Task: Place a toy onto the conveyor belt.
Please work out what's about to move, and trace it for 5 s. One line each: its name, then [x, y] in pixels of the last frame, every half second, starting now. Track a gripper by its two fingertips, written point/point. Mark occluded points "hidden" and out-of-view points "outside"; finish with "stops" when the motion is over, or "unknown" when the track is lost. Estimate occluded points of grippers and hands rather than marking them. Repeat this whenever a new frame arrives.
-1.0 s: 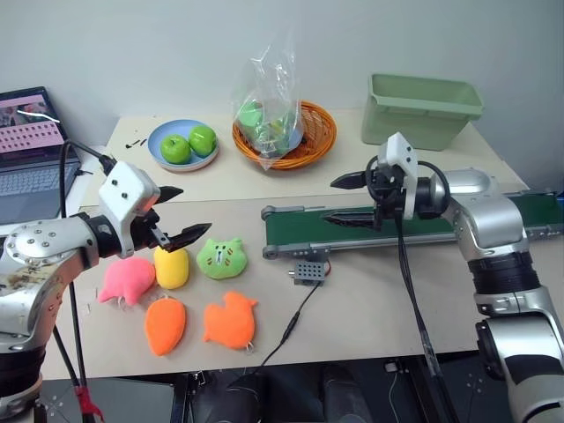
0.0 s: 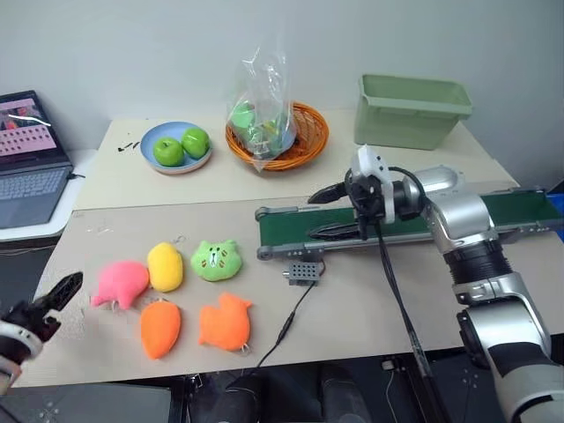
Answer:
pink plush toy: [123, 281] [116, 277] [108, 271] [68, 255] [118, 241] [166, 219] [236, 217] [284, 220] [320, 216] [356, 211] hidden
left gripper: [81, 278]/[82, 272] [77, 283]/[76, 277] [87, 275]/[86, 269] [65, 257]/[63, 251] [120, 244]/[117, 238] [175, 221]/[173, 215] [241, 220]/[241, 214] [274, 222]/[278, 221] [258, 205]/[268, 220] [241, 188]/[257, 219] [217, 183]/[236, 212]
right gripper: [308, 202]/[306, 234] [313, 203]/[313, 236] [321, 199]/[320, 233] [326, 196]/[324, 231] [327, 195]/[323, 230] [330, 195]/[324, 229] [341, 198]/[332, 233] [349, 200]/[337, 235] [349, 194]/[337, 230] [349, 189]/[337, 225] [343, 185]/[333, 221]

